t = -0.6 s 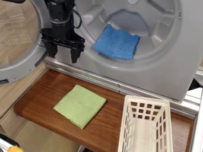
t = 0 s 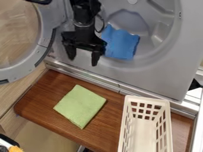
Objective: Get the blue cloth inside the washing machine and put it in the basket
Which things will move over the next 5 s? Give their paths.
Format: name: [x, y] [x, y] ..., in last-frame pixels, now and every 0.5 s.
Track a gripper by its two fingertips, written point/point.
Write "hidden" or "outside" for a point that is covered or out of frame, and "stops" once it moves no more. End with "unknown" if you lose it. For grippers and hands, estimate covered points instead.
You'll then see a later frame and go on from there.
blue cloth: [117, 43] [117, 43] [117, 43] [117, 43] [115, 45] [114, 54] [114, 67] [117, 85] [131, 116] [139, 131] [141, 139]
black robot gripper: [72, 60]/[94, 66] [84, 55]/[105, 61] [96, 50]/[116, 56] [106, 47]/[125, 52] [111, 48]/[121, 51] [112, 56]/[119, 57] [111, 67]/[119, 68] [114, 84]/[123, 85] [129, 114]/[138, 116] [139, 130]/[147, 132] [139, 138]/[148, 141]

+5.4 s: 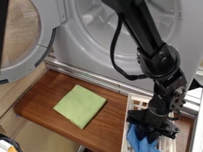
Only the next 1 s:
blue cloth: [142, 140] [142, 135] [141, 134]
black robot gripper: [140, 140]/[150, 143] [133, 127]/[158, 137] [130, 101]/[158, 115]

